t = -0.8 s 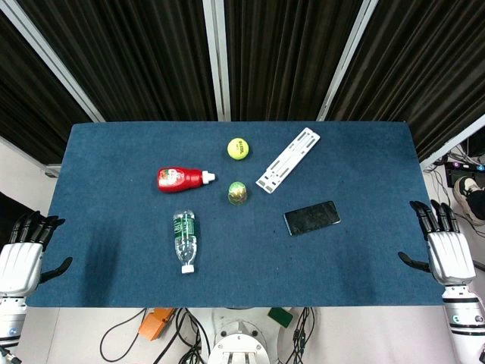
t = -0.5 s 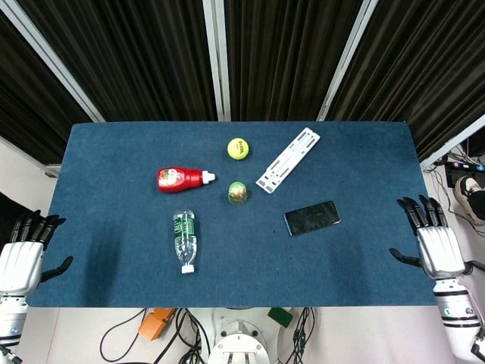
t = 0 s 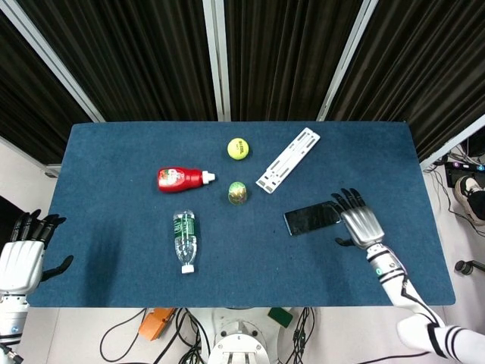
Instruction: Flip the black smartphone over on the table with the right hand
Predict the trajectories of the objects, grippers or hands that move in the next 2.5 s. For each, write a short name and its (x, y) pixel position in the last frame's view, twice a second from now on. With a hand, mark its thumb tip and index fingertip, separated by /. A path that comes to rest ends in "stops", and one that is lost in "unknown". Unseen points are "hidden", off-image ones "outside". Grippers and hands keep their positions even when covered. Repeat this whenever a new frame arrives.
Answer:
black smartphone: (312, 218) (312, 218) (311, 217) (311, 217) (324, 228) (311, 220)
right robot hand: (336, 240)/(332, 195) (321, 233)/(314, 201) (320, 229)/(312, 201) (320, 227)/(310, 204) (330, 230)/(322, 215) (322, 226)/(305, 199)

